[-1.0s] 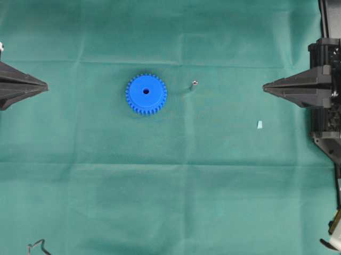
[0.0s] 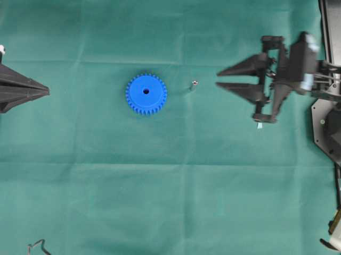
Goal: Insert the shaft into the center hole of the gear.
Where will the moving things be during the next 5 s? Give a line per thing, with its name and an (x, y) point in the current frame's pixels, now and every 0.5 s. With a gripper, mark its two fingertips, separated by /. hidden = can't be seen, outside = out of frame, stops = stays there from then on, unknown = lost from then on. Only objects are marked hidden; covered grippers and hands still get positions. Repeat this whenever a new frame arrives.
small metal shaft: (194, 85) (194, 85) (194, 85) (194, 82) (195, 77) (183, 75) (161, 76) (144, 77) (145, 80) (145, 82) (145, 84)
robot's right gripper: (218, 86)/(220, 69) (194, 88)/(201, 65) (188, 88)/(197, 68) (192, 81)/(194, 75) (192, 79)/(194, 74) (193, 73)/(195, 67) (165, 78)/(167, 72) (142, 79)/(144, 73) (143, 86)/(145, 80) stops

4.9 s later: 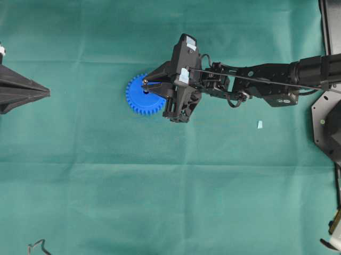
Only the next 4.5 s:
small metal shaft: (145, 83) (146, 85) (146, 87) (146, 89) stops
robot's right gripper: (142, 85)/(144, 79) (142, 87)/(145, 81) (142, 90)/(144, 84) (143, 91)/(145, 85) (142, 91)/(145, 85) (139, 102)/(148, 76) (139, 93)/(147, 66) (172, 86)/(179, 56) (215, 84)/(220, 53) (231, 86)/(236, 55)

